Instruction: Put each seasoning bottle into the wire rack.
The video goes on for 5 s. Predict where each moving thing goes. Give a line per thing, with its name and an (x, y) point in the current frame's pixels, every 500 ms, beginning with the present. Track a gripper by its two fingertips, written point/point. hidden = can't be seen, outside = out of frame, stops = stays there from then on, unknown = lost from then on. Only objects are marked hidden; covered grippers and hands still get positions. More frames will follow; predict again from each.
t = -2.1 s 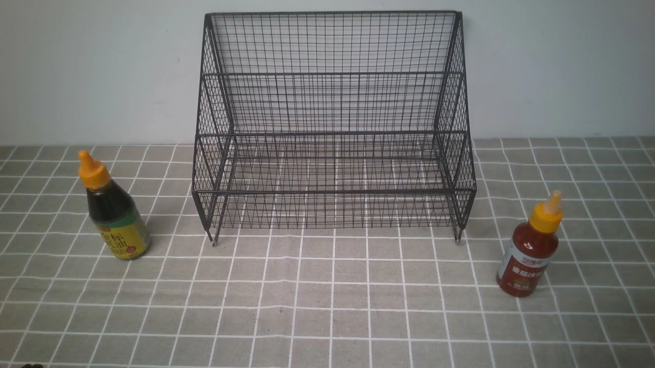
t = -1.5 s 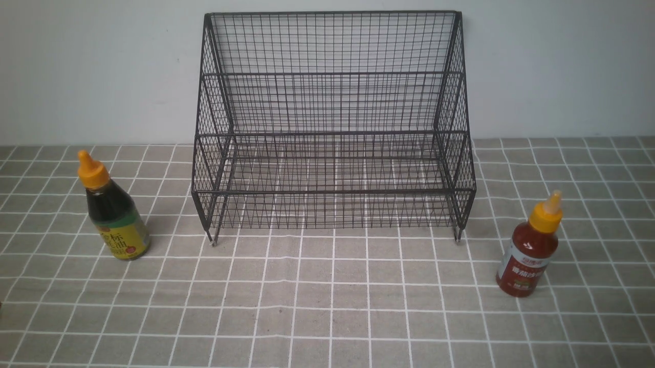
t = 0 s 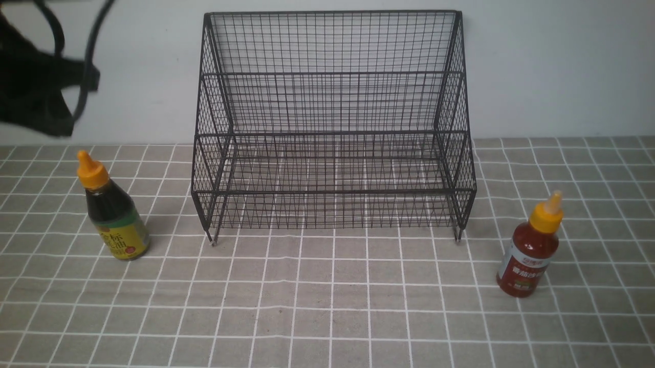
dark sauce bottle with yellow label: (115, 211) (115, 211) (111, 209) (101, 204) (123, 119) (204, 114) (241, 145) (254, 172) stops
red sauce bottle with orange cap: (530, 250) (530, 250) (530, 250) (530, 250) (530, 250) (530, 250) (530, 250) (530, 250) (530, 250) (532, 246) (520, 204)
robot's left gripper: (64, 125)/(65, 125) (62, 124)/(93, 127) (79, 173)/(124, 180) (85, 188)/(110, 191) (86, 61)/(113, 64) (206, 53)/(231, 56) (236, 100)/(258, 103) (245, 136)/(266, 138) (233, 86)/(270, 89) (169, 85)/(169, 85) (90, 243)/(90, 243)
robot's right gripper: outside outside outside outside outside outside outside outside (588, 213)/(630, 212) (527, 219)/(572, 219) (543, 149)/(567, 148)

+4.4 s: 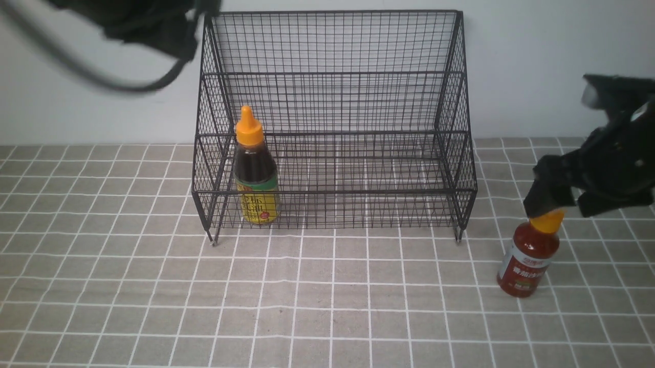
red sauce bottle with orange cap: (530, 250) (541, 227) (432, 111) (417, 160) (411, 173) stops
robot's left gripper: (187, 50)/(188, 50) (103, 227)/(103, 227) (75, 244)/(75, 244) (58, 241)/(58, 241) (48, 241)/(48, 241) (52, 212)/(52, 212) (67, 208)/(67, 208) (95, 214)/(95, 214) (32, 286)/(32, 286) (8, 321)/(8, 321) outside
robot's right gripper: (531, 212)/(579, 212) (541, 207)/(564, 205) (436, 82)/(459, 75) (407, 145)/(427, 135) (397, 152)/(438, 137) outside outside outside outside stops

